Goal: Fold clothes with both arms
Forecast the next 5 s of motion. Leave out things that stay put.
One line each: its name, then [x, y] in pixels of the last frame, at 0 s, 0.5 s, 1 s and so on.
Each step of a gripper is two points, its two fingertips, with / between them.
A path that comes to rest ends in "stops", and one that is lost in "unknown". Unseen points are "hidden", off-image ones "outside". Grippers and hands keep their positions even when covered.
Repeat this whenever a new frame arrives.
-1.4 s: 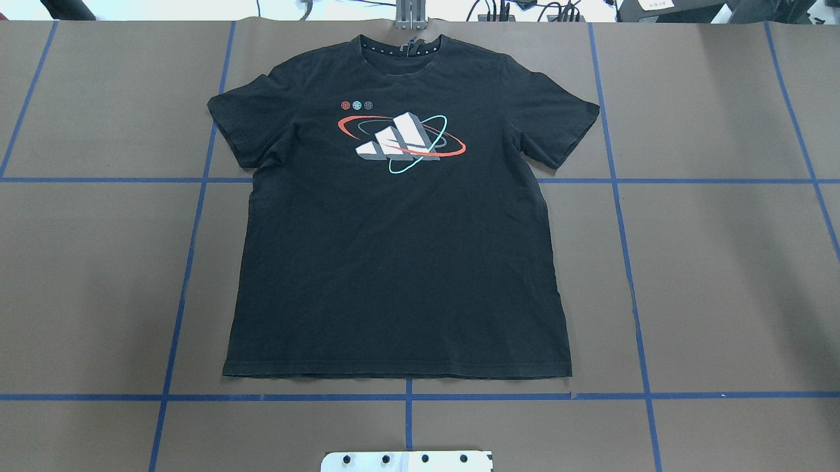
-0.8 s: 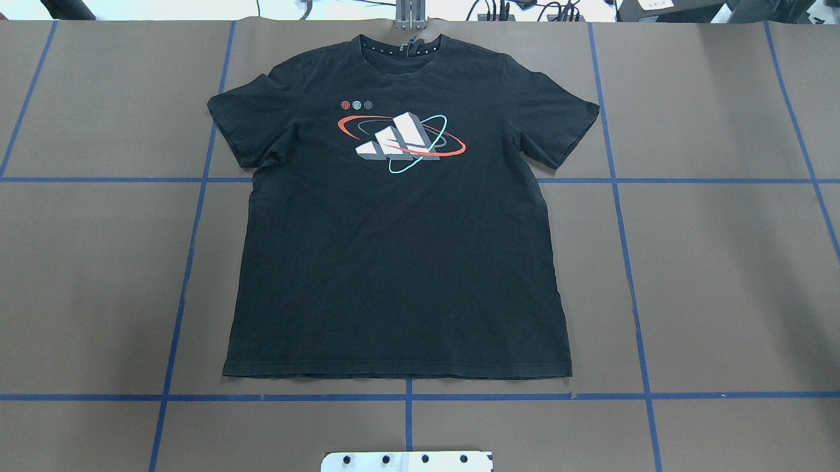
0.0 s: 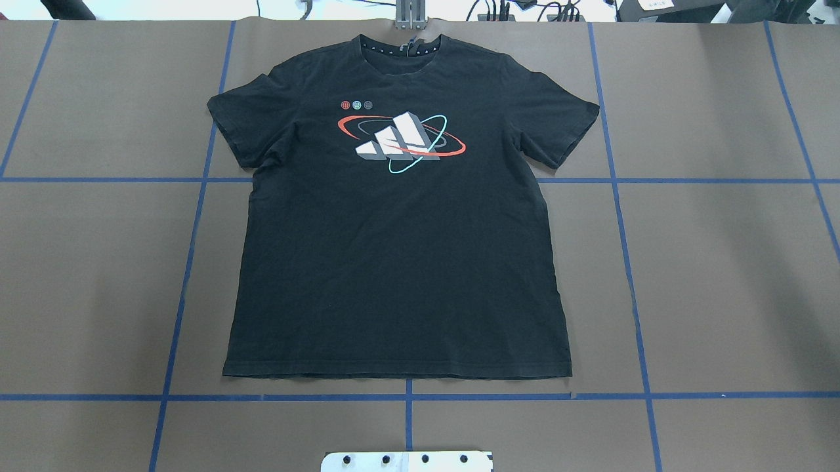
robot's left gripper: outside outside outside outside outside outside outside outside outside outside [50, 85]/[93, 97]
robot's right gripper: outside [739, 140]/[783, 138] [623, 111]/[665, 115] [577, 104]/[615, 111] [575, 102]/[606, 106] [585, 105]/[599, 107] [578, 93]/[578, 93] [500, 80]/[500, 80] [468, 88]/[468, 88] [451, 89]/[470, 93] [482, 100]/[528, 113]

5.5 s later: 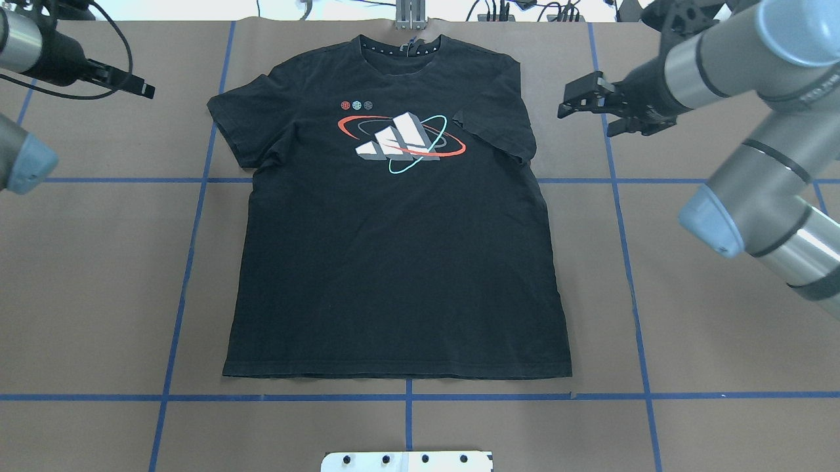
robot's left gripper: [114, 81]/[152, 93] [155, 92]/[187, 101] [187, 106]/[214, 111] [196, 102]/[218, 105] [201, 97]/[223, 100] [208, 103]/[226, 105] [214, 99]/[215, 99] [230, 81]/[230, 81] [300, 92]/[300, 91] [314, 89]/[314, 89] [313, 88]/[333, 82]
robot's right gripper: [559, 113]/[604, 130] [583, 124]/[628, 140] [587, 126]/[632, 142] [584, 128]/[629, 144] [576, 136]/[621, 150] [573, 137]/[618, 150] [570, 137]/[616, 151] [569, 138]/[615, 152] [572, 140]/[618, 154] stops

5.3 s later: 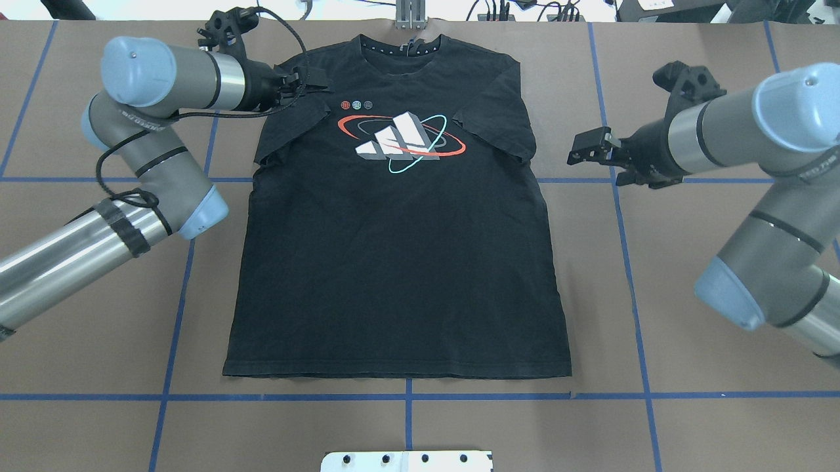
black printed T-shirt: [398, 215] [398, 215] [398, 215] [398, 215] [398, 215] [398, 215] [398, 215] [401, 218] [405, 221] [412, 228] [415, 231]
robot's left gripper: [298, 100]/[333, 89] [281, 125]/[315, 110] [269, 130]/[302, 113] [267, 130]/[301, 112] [266, 131]/[299, 114] [265, 131]/[299, 114] [266, 131]/[299, 114] [265, 131]/[299, 113] [231, 196]/[272, 180] [209, 265]/[257, 251] [212, 335]/[258, 317]
robot's right gripper: [571, 161]/[616, 180] [569, 260]/[611, 288] [551, 347]/[592, 378] [552, 364]/[586, 390] [555, 358]/[587, 383] [557, 361]/[579, 378] [564, 367]/[572, 374] [569, 371]/[570, 371] [590, 375]/[590, 376] [600, 385]/[600, 386] [601, 389]/[601, 390]

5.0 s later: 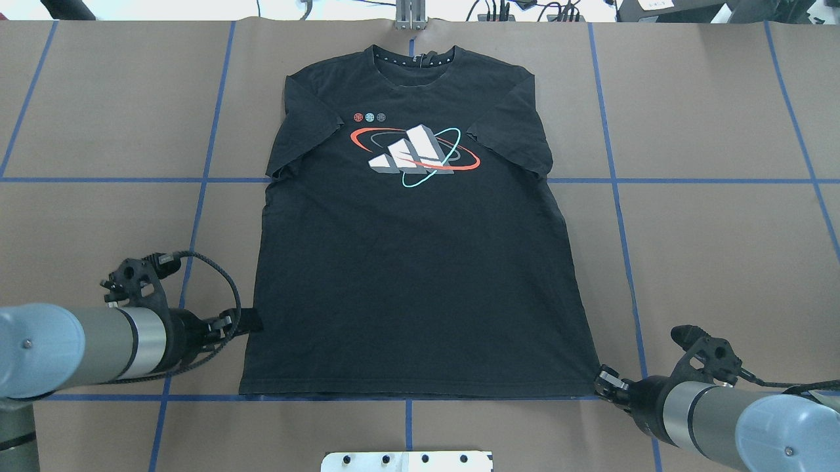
black printed T-shirt: [415, 231] [417, 233] [418, 235] [419, 236] [419, 236] [419, 237] [421, 241] [422, 245] [421, 233] [420, 214] [418, 195]
robot's left gripper: [214, 340]/[260, 323] [222, 373]/[264, 356] [226, 389]/[265, 374] [230, 397]/[263, 384] [234, 396]/[258, 387] [243, 393]/[252, 390] [249, 389]/[250, 388] [234, 392]/[235, 391] [226, 410]/[227, 410] [233, 369]/[234, 368] [233, 244]/[234, 243]
robot's right gripper: [601, 390]/[601, 390] [601, 403]/[601, 404] [601, 402]/[601, 403] [602, 398]/[603, 399] [603, 398]/[604, 398] [605, 398]/[605, 398] [606, 397]/[606, 398] [625, 400]/[625, 400] [628, 397]/[629, 398] [627, 349]/[627, 349] [598, 261]/[599, 261]

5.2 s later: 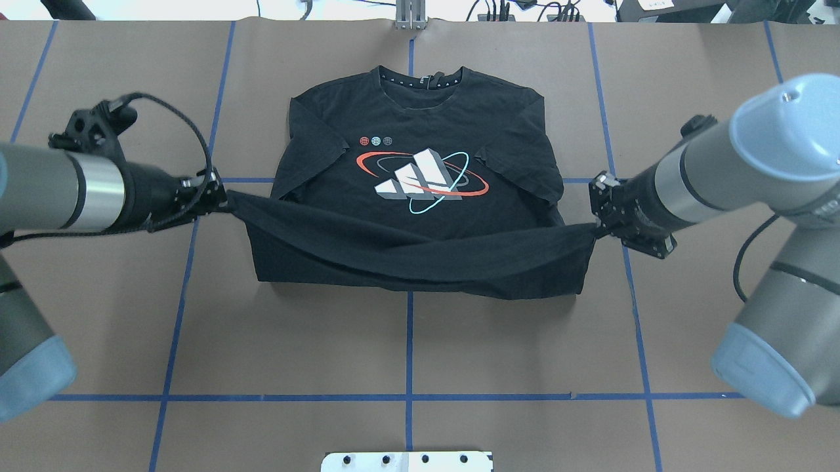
black printed T-shirt: [417, 187] [418, 175] [418, 167] [417, 162] [415, 158] stops
robot's left gripper: [233, 201]/[234, 200] [247, 143]/[248, 143] [253, 117]/[253, 116] [260, 97]/[261, 97] [265, 89]/[266, 88] [263, 91]/[264, 90] [262, 93]/[264, 92] [264, 93]/[267, 91] [262, 93]/[268, 89] [263, 90]/[271, 83] [264, 88]/[272, 82]
robot's right gripper: [598, 228]/[598, 229] [602, 163]/[602, 164] [595, 120]/[595, 120] [577, 100]/[577, 100] [567, 94]/[567, 94] [565, 98]/[565, 98] [570, 94]/[570, 94] [573, 91]/[573, 92] [560, 80]/[575, 94] [542, 112]/[574, 144] [550, 189]/[581, 222]

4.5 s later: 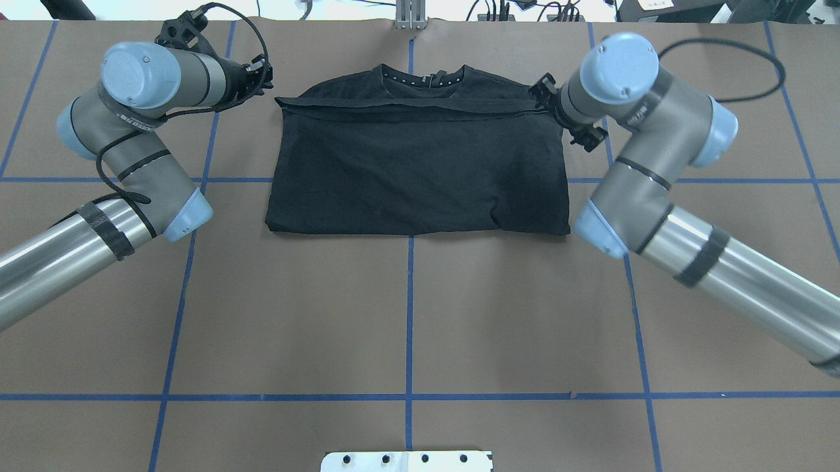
black printed T-shirt: [420, 155] [420, 155] [420, 155] [420, 155] [420, 155] [428, 161] [444, 174] [463, 203] [488, 273] [499, 300] [499, 300]
robot's left gripper: [263, 90]/[271, 84] [264, 88]/[272, 82] [264, 87]/[272, 81] [264, 88]/[272, 82] [265, 89]/[272, 83] [266, 91]/[274, 84] [266, 91]/[275, 84] [276, 86]/[286, 79] [297, 90]/[306, 82] [299, 105]/[309, 96] [306, 174]/[322, 162]
robot's right gripper: [542, 110]/[573, 143] [550, 188]/[581, 221] [554, 210]/[585, 240] [550, 210]/[579, 239] [549, 210]/[573, 236] [561, 222]/[563, 224] [576, 234]/[577, 235] [598, 295]/[599, 296] [579, 442]/[581, 443] outside [549, 353]/[598, 392]

